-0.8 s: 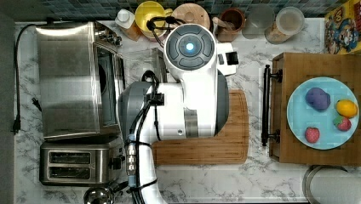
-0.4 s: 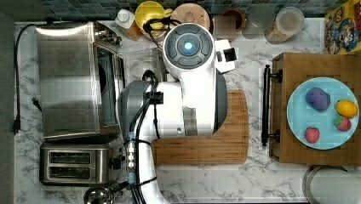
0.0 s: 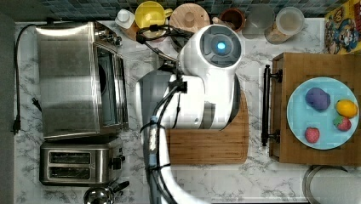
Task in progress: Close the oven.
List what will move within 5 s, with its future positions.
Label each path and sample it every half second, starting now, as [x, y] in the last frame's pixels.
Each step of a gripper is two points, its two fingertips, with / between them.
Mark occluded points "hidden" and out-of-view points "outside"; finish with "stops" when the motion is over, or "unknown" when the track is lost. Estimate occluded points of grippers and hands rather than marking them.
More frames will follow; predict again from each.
robot gripper: [192, 86]/[178, 74] [201, 94]/[198, 74] [196, 96]/[196, 75] [189, 96]/[188, 77] [184, 97]/[184, 78] [183, 99]/[183, 80] [177, 100]/[177, 81] [169, 100]/[169, 81] [163, 101]/[163, 82] [161, 101]/[161, 82] [159, 101]/[159, 81]

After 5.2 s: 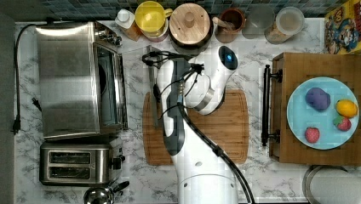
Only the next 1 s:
glass toaster oven door: [143, 88] [138, 87] [125, 88]
robot gripper: [158, 101]/[158, 81] [147, 99]/[147, 78] [130, 100]/[130, 79]

